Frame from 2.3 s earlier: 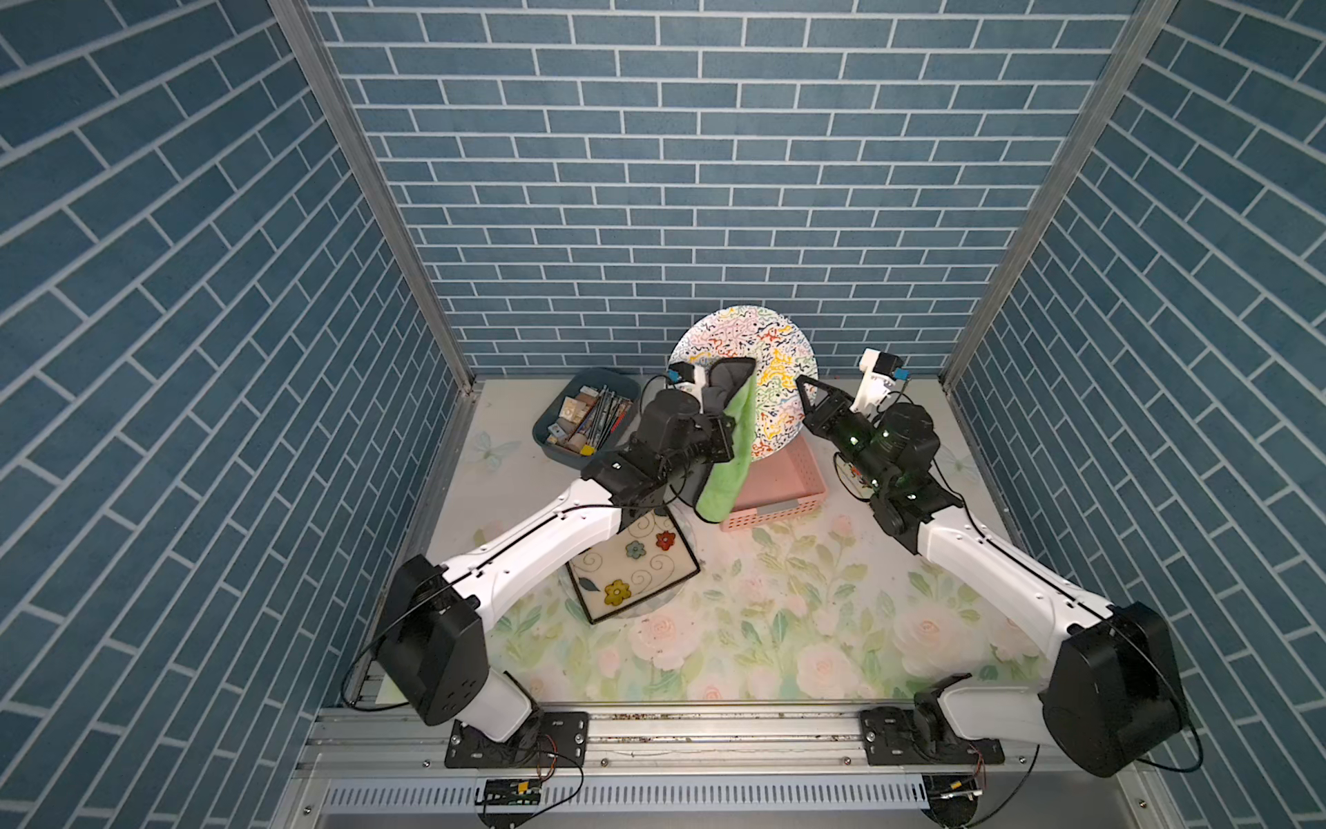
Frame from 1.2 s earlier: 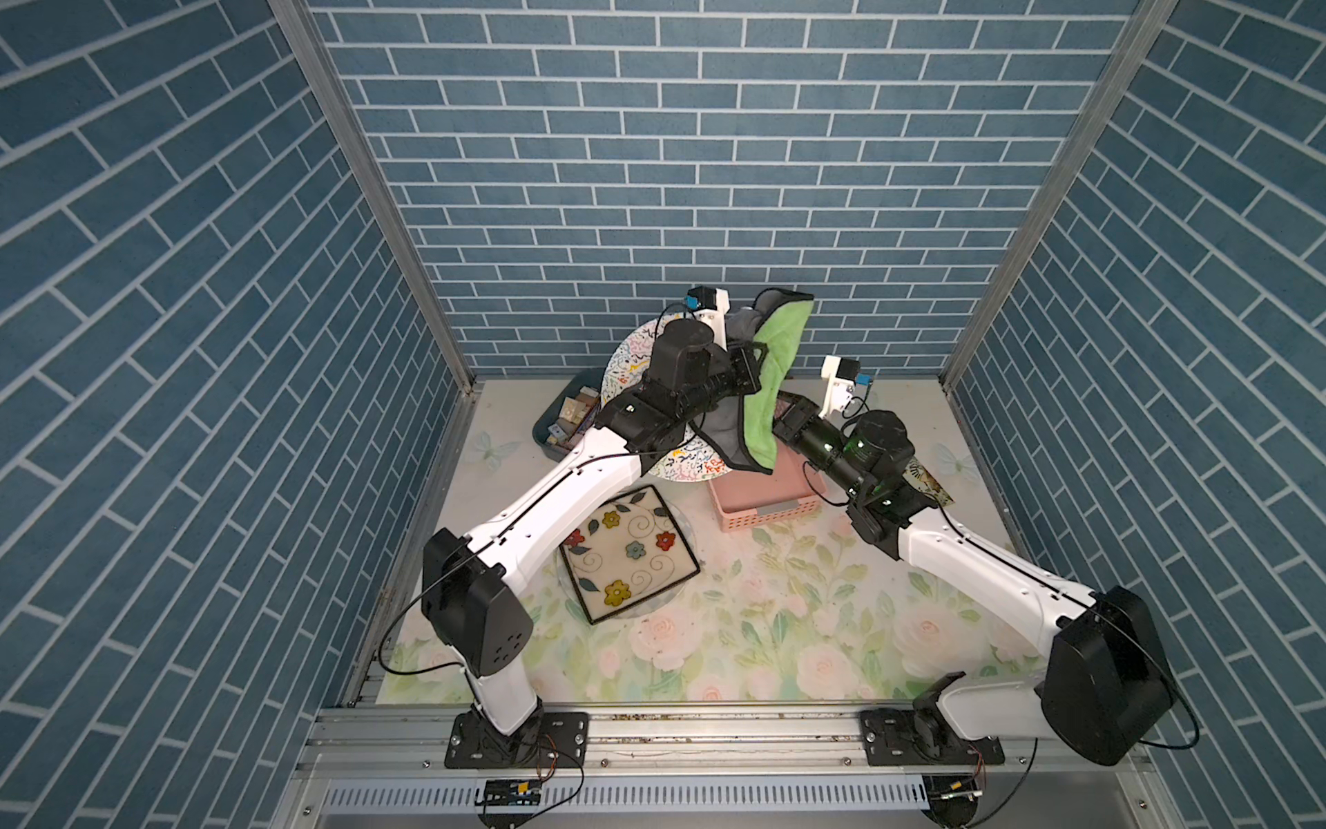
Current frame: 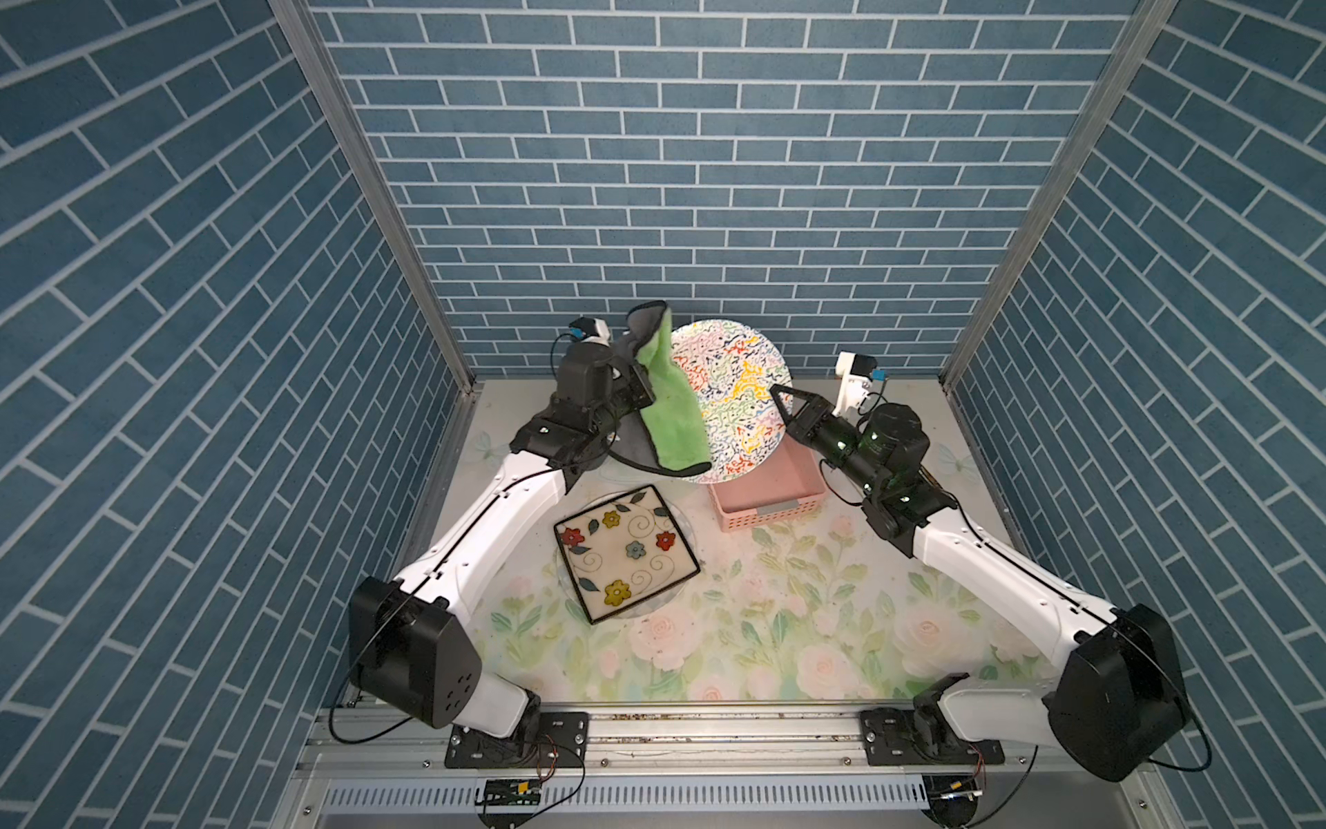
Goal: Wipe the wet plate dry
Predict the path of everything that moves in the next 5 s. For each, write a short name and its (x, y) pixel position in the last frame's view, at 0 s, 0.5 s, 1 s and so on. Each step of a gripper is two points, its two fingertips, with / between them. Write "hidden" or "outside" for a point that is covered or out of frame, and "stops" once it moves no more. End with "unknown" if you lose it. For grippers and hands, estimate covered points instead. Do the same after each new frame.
round plate with colorful squiggles: (711, 400) (736, 375) (729, 375) (764, 341) (798, 307) (795, 260) (784, 285) (802, 273) (798, 255) (780, 268) (757, 294)
green and gray cloth: (659, 396) (680, 410) (706, 375) (698, 353) (690, 332) (749, 349) (752, 262) (771, 279) (770, 313) (685, 289) (632, 304)
robot's left gripper: (644, 372)/(648, 370) (668, 386)/(673, 385) (699, 347)/(704, 345) (694, 349)/(698, 347) (684, 303)/(684, 301) (751, 290)/(748, 289) (739, 249)/(736, 248) (821, 282)/(818, 280) (739, 227)/(735, 227) (744, 331)/(743, 330) (655, 287)/(660, 286)
robot's right gripper: (773, 386)/(774, 387) (794, 367)/(795, 368) (784, 369)/(785, 370) (846, 339)/(846, 340) (876, 324)/(874, 325) (838, 301)/(835, 301) (858, 285)/(855, 285) (853, 275)/(849, 274) (826, 306)/(823, 305) (888, 250)/(885, 249) (830, 297)/(830, 298)

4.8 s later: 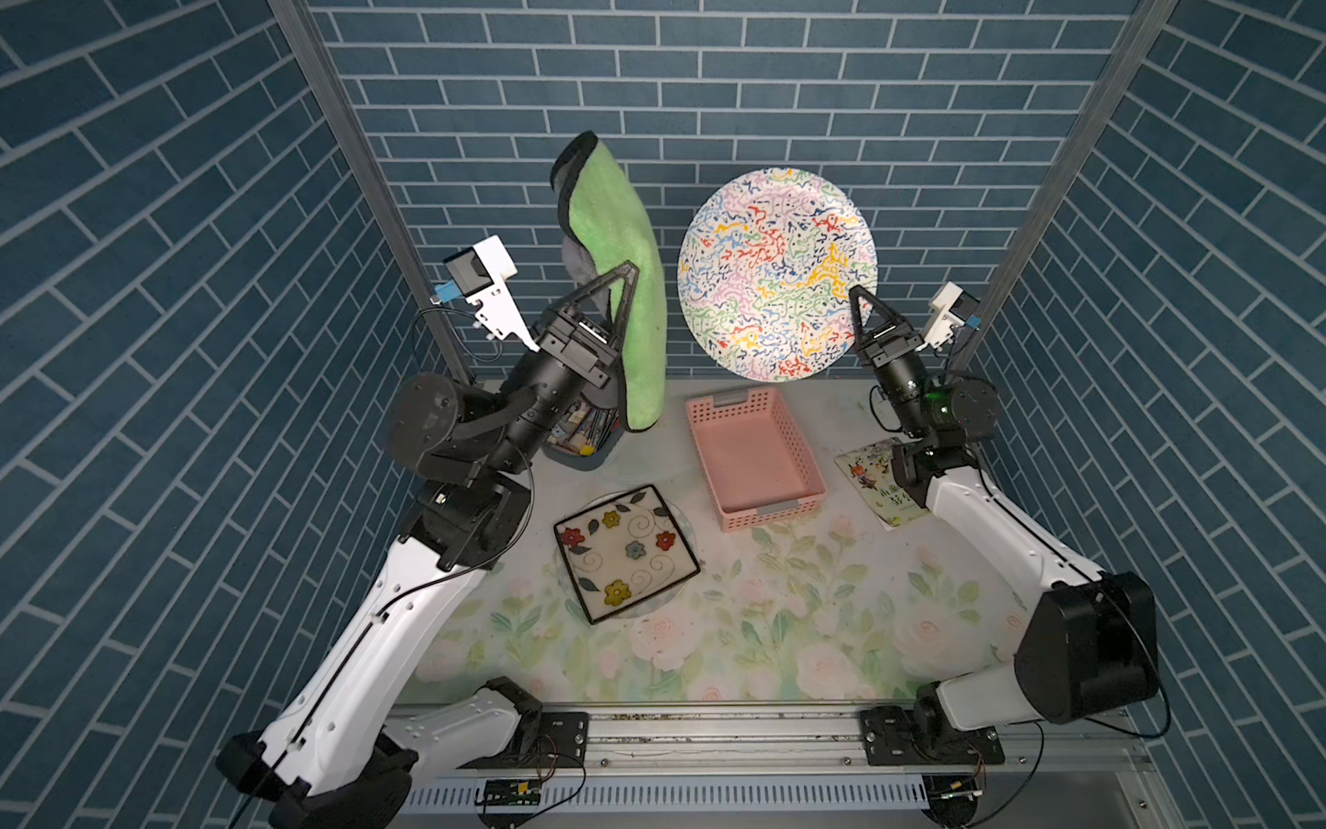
round plate with colorful squiggles: (777, 274) (727, 325) (692, 365) (688, 369) (673, 379) (706, 360) (738, 341) (771, 321) (762, 307) (769, 319) (763, 337)
green and gray cloth: (613, 278) (659, 344) (671, 340) (661, 363) (706, 367) (689, 352) (672, 338) (655, 323) (746, 365) (731, 305) (655, 324)
robot's left gripper: (638, 268)/(640, 268) (660, 331)/(665, 329) (685, 321)/(690, 321) (672, 344)/(677, 344) (715, 342)/(721, 342) (630, 338)/(634, 337) (677, 358)/(681, 358) (652, 301)/(652, 300) (759, 325)/(757, 325) (754, 311)/(751, 311) (709, 365)/(707, 365)
robot's right gripper: (854, 288)/(854, 288) (795, 319)/(796, 320) (757, 348)/(759, 348) (752, 351)/(754, 351) (742, 355)/(743, 356) (750, 365)/(751, 366) (830, 336)/(831, 336) (857, 322)/(855, 322) (846, 296)/(844, 295) (840, 317)/(837, 316) (882, 281)/(880, 281)

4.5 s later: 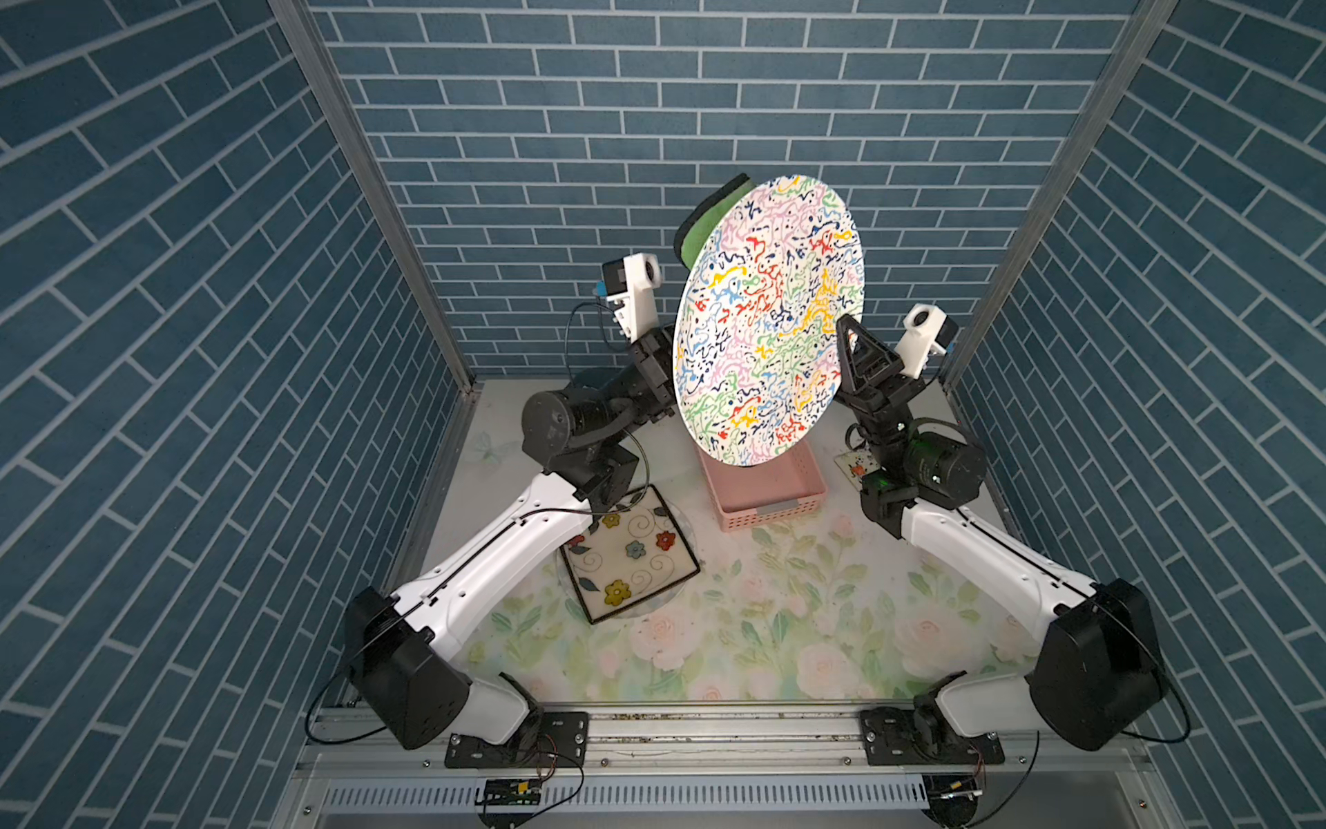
round plate with colorful squiggles: (769, 319) (763, 337) (740, 367) (698, 413) (686, 424) (692, 449) (641, 554) (623, 556) stops
green and gray cloth: (731, 305) (655, 324) (614, 359) (668, 413) (656, 400) (589, 412) (567, 421) (575, 433) (592, 435) (639, 425) (669, 425)
robot's left gripper: (754, 311)/(751, 311) (709, 365)/(707, 365) (641, 344)/(646, 342) (708, 411)/(713, 411) (723, 391)/(728, 391) (588, 384)/(592, 382) (566, 396)/(571, 395) (573, 406)/(578, 404) (582, 409)/(587, 407) (640, 387)/(666, 381) (605, 389)/(656, 377)
robot's right gripper: (840, 317)/(837, 316) (882, 281)/(880, 281) (801, 364)/(801, 365) (764, 385)/(765, 385) (742, 396)/(744, 396) (752, 419)/(753, 419) (680, 509)/(682, 509) (656, 507)/(662, 507) (656, 523)/(684, 515) (707, 448)/(740, 445) (795, 434)/(833, 441)

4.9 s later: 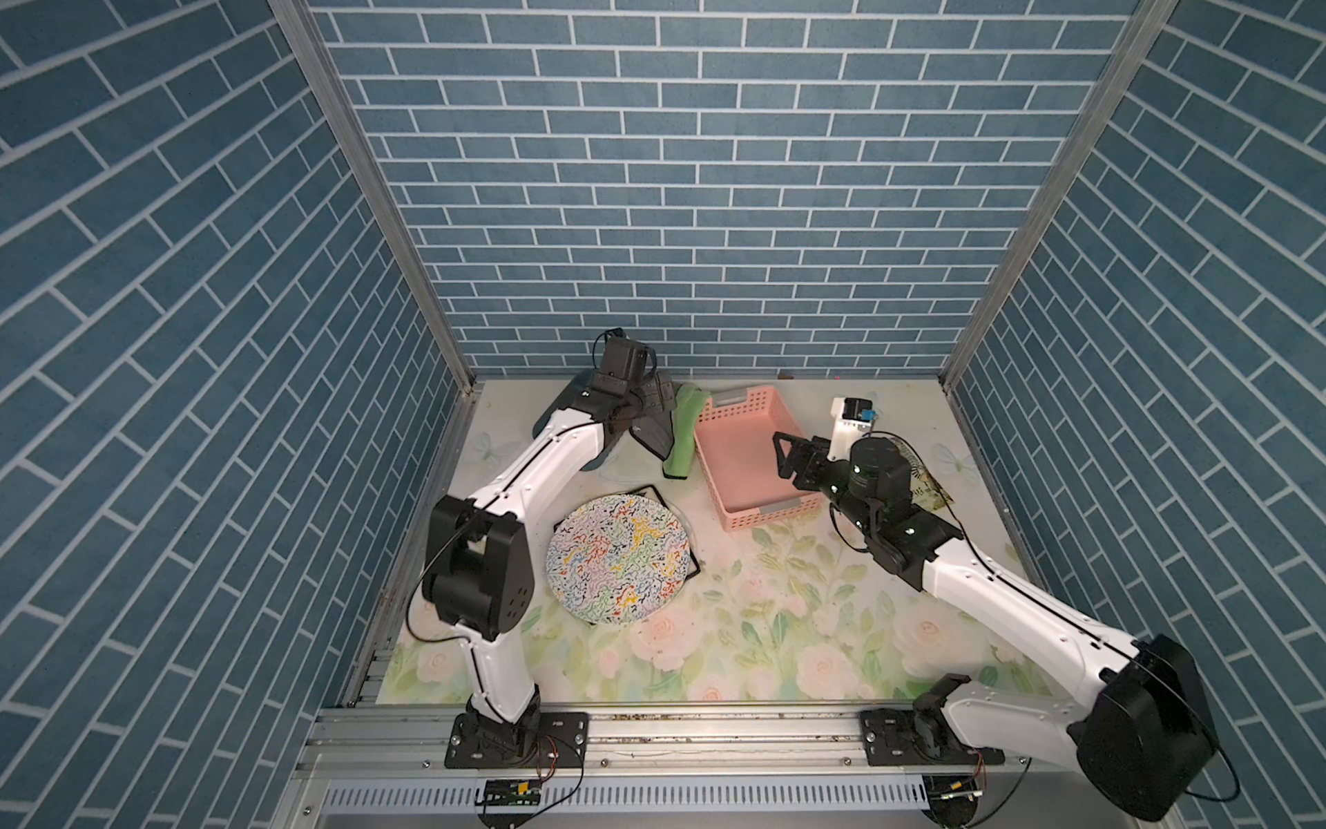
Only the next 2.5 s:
robot's left gripper: (617, 397)/(666, 386) (505, 488)/(564, 473) (480, 529)/(537, 507) (483, 514)/(539, 495) (486, 496)/(539, 479) (495, 497)/(548, 484)
robot's right gripper: (777, 435)/(813, 440) (890, 506)/(945, 526) (916, 511)/(972, 531) (888, 488)/(942, 497) stops

